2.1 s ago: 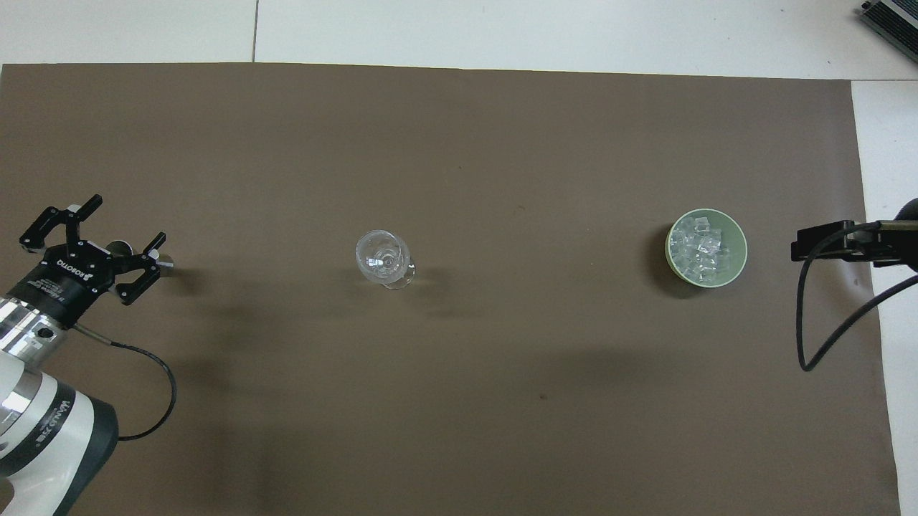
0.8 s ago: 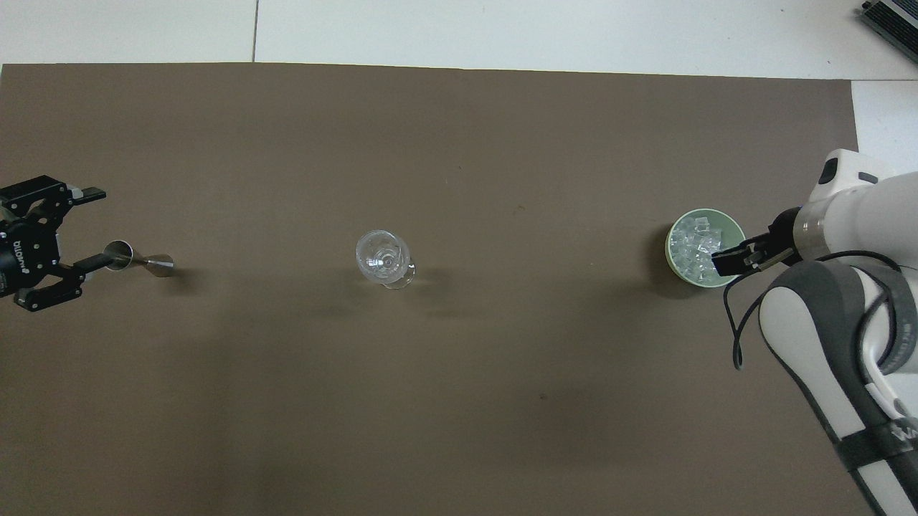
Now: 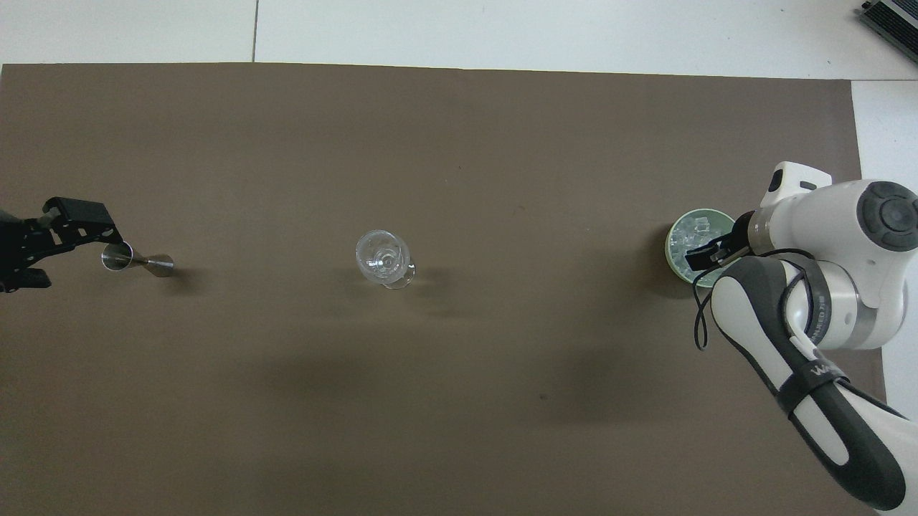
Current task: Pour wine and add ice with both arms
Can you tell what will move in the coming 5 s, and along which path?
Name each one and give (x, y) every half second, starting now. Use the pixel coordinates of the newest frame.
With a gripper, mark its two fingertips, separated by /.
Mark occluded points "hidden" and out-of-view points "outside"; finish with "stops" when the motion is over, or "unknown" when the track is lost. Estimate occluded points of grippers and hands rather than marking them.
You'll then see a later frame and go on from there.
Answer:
robot's left gripper: (112, 234)/(46, 275) (97, 239)/(16, 265) (89, 249)/(6, 260) (96, 250)/(13, 259) (97, 249)/(14, 258) (88, 248)/(4, 258) (94, 248)/(10, 257) (106, 247)/(25, 256) (99, 242)/(16, 251) stops
robot's right gripper: (739, 228)/(693, 253) (733, 236)/(692, 257) (723, 240)/(694, 255) (715, 244)/(699, 253) (714, 244)/(703, 250) (735, 234)/(721, 237) (731, 226)/(714, 226) (647, 237)/(629, 234) (539, 255)/(521, 249) (452, 264)/(436, 257) (412, 261)/(396, 255)

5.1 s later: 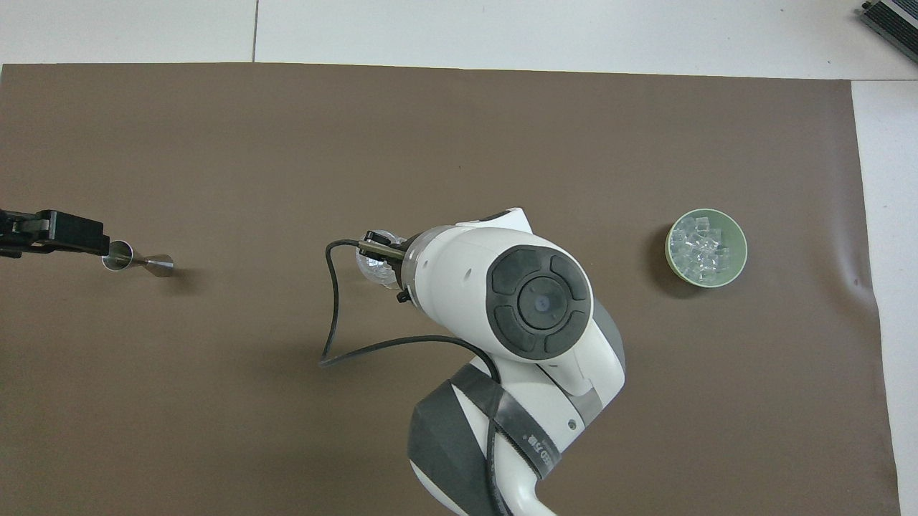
robot's right gripper: (408, 260)/(392, 254) (390, 254)/(374, 248) (387, 254)/(372, 247) (395, 256)/(362, 243) (410, 247)/(353, 225) (497, 201)/(434, 179) (623, 178)/(555, 157) (732, 185)/(659, 164) (831, 203)/(751, 190) (889, 222)/(805, 214) (899, 226)/(816, 217)

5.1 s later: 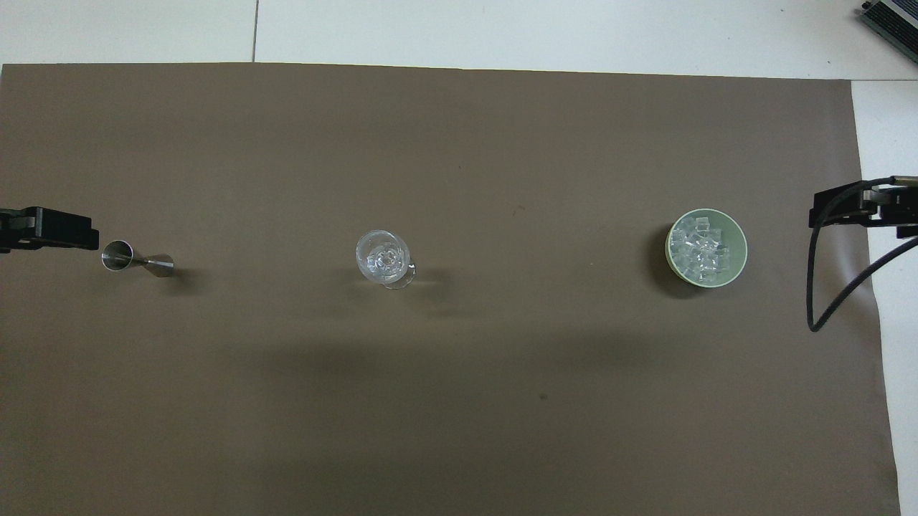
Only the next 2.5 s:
robot's right gripper: (900, 226)/(817, 217) (905, 245)/(821, 236) (891, 260)/(810, 250) stops

